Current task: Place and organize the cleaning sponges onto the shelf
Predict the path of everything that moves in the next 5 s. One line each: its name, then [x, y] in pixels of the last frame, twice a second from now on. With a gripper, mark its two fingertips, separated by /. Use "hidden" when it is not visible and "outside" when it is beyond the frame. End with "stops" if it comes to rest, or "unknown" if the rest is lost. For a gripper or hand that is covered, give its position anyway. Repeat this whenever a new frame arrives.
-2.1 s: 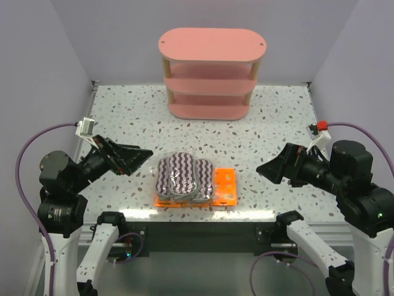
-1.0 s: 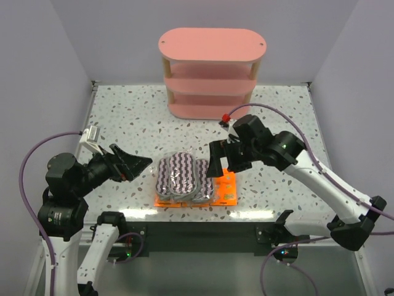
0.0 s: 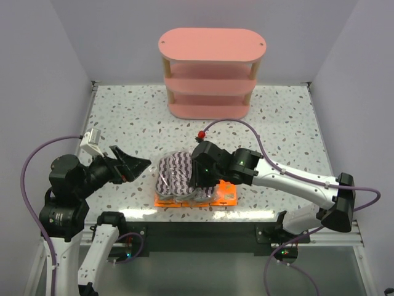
wrapped zigzag sponge pack: [182, 176] [189, 157] [218, 59] [237, 37] [240, 37] stops
wrapped zigzag sponge pack: [169, 178] [169, 178] [169, 178] [169, 178] [169, 178] [169, 178] [169, 178] [169, 178] [169, 178] [169, 167] [171, 135]
robot's left gripper: [135, 162]/[149, 160] [135, 161]/[149, 160] [136, 160]/[151, 158] [135, 159]/[150, 157] [136, 160]/[151, 158] [136, 160]/[151, 159] [136, 161]/[151, 159] [140, 175]/[156, 170] [149, 186]/[164, 182] [161, 181]/[165, 180] [158, 139]/[158, 139]
robot's right gripper: [191, 183]/[197, 183] [200, 172]/[200, 172] [231, 63]/[231, 63] [249, 47]/[249, 47] [247, 50]/[247, 50] [252, 45]/[254, 47] [264, 35]/[273, 46] [242, 139]/[256, 141] [242, 171]/[257, 173] [241, 173]/[256, 176] [240, 173]/[254, 176]

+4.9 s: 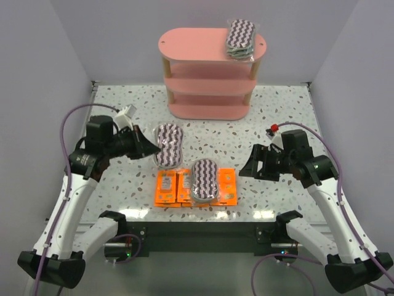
wrapped zigzag sponge pack: [169, 146] [182, 63] [176, 24] [180, 30] [184, 36] stops
robot's left gripper: [159, 149]/[159, 149] [174, 66]/[174, 66] [168, 30]/[168, 30] [170, 37]/[171, 33] [161, 38]/[164, 29] [184, 52]/[185, 52] [190, 59]/[191, 59] [179, 52]/[179, 52] [178, 76]/[180, 75] [161, 133]/[166, 132] [149, 154]/[156, 151]
robot's right gripper: [240, 173]/[254, 176] [239, 170]/[253, 173] [238, 167]/[252, 169] [237, 166]/[251, 168] [237, 166]/[251, 168] [236, 131]/[250, 134] [237, 130]/[250, 133] [239, 125]/[253, 128] [235, 102]/[249, 107] [222, 169]/[236, 171] [206, 194]/[219, 202]

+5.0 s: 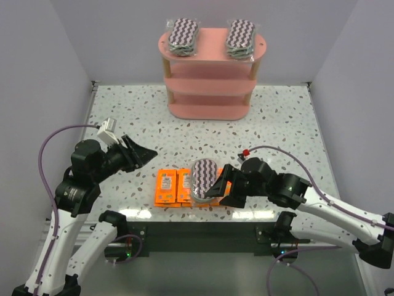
wrapped zigzag sponge pack: [204, 181] [204, 181] [203, 179] [202, 178] [206, 149] [209, 67] [213, 11] [210, 22] [214, 29] [213, 36] [213, 39]
robot's left gripper: [149, 154]/[156, 151] [146, 162]/[153, 159] [146, 162]/[153, 159] [145, 164]/[153, 160] [144, 164]/[152, 161] [144, 163]/[152, 160] [141, 167]/[149, 163] stops
robot's right gripper: [206, 194]/[219, 202] [198, 198]/[209, 209] [204, 190]/[212, 200] [208, 194]/[209, 195] [212, 171]/[212, 172] [216, 84]/[216, 84] [214, 32]/[214, 33] [211, 41]/[211, 42] [216, 46]/[216, 46] [215, 40]/[218, 51] [211, 32]/[216, 48]

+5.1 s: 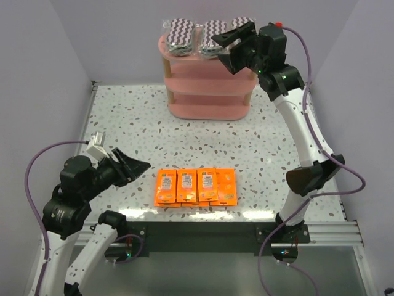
small orange sponge pack: [207, 184] [207, 184] [207, 184] [207, 184] [208, 184] [212, 178] [222, 164] [219, 119] [219, 79] [225, 78] [236, 74]
robot's left gripper: [142, 167]/[149, 163] [148, 167]/[156, 163] [152, 173]/[160, 170] [150, 174]/[158, 171] [150, 176]/[157, 172] [149, 176]/[157, 172] [149, 175]/[157, 172] [150, 174]/[158, 171] [151, 173]/[159, 169] [152, 170]/[160, 166] [154, 163]/[162, 159]
robot's right gripper: [214, 37]/[220, 55] [231, 98]/[242, 106] [224, 197]/[237, 200] [208, 201]/[219, 209] [208, 197]/[214, 204] [217, 193]/[217, 193] [222, 175]/[222, 175] [218, 117]/[218, 117] [221, 81]/[221, 82] [230, 84]/[230, 84] [239, 79]/[239, 79]

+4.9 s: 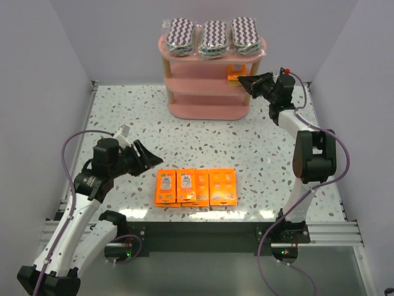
small orange sponge pack: [187, 186] [187, 186] [187, 186] [187, 186] [187, 186] [187, 185] [189, 184] [201, 164] [209, 114] [201, 84] [205, 79]
robot's left gripper: [154, 164]/[162, 160] [154, 162]/[162, 158] [153, 163]/[161, 159] [151, 177]/[159, 173] [147, 183]/[155, 179] [145, 186]/[153, 182] [145, 186]/[153, 182] [145, 185]/[153, 181] [148, 180]/[156, 176] [149, 177]/[157, 173] [150, 176]/[158, 171]
robot's right gripper: [239, 78]/[239, 79] [239, 82]/[239, 84] [242, 89]/[243, 102] [201, 189]/[211, 196] [178, 211]/[190, 216] [183, 198]/[189, 205] [190, 197]/[190, 198] [202, 179]/[202, 179] [209, 121]/[209, 121] [204, 83]/[204, 83] [207, 83]/[207, 83]

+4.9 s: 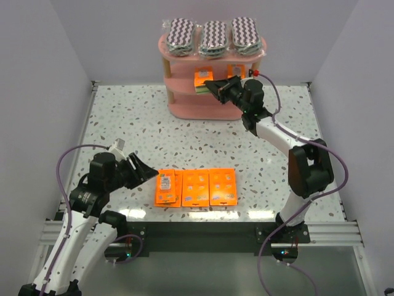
small orange sponge pack: [204, 80] [212, 76] stops
small orange sponge pack: [166, 186] [166, 186] [166, 186] [166, 186] [166, 186] [166, 185] [168, 182] [170, 180] [171, 178] [172, 172] [176, 143]
robot's left gripper: [150, 176]/[157, 171] [150, 175]/[158, 170] [150, 176]/[158, 170] [147, 181]/[158, 173] [147, 199]/[153, 188] [155, 207]/[161, 194] [161, 199]/[164, 190] [161, 196]/[164, 190] [162, 191]/[163, 190] [163, 185]/[163, 184] [168, 148]/[168, 148]
robot's right gripper: [206, 83]/[206, 83] [213, 83]/[213, 84] [215, 81]/[215, 86] [216, 94]/[219, 107] [222, 138]/[230, 150] [223, 144]/[232, 155] stops

